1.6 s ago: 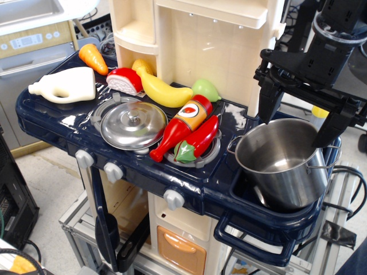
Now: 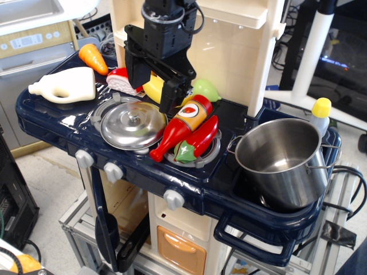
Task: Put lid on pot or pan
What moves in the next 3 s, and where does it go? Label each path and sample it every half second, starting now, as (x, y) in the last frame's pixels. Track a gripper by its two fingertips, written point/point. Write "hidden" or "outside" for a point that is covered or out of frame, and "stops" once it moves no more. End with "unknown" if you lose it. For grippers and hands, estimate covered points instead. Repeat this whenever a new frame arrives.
silver metal lid: (134, 125) (133, 126) (132, 126) (130, 114) (159, 107) (221, 123) (274, 143)
black robot gripper: (135, 89)/(163, 113) (131, 103)/(152, 119) (127, 116)/(141, 125) (123, 109)/(134, 115) (149, 101)/(162, 106) (208, 119)/(225, 121) (259, 138)/(277, 139)

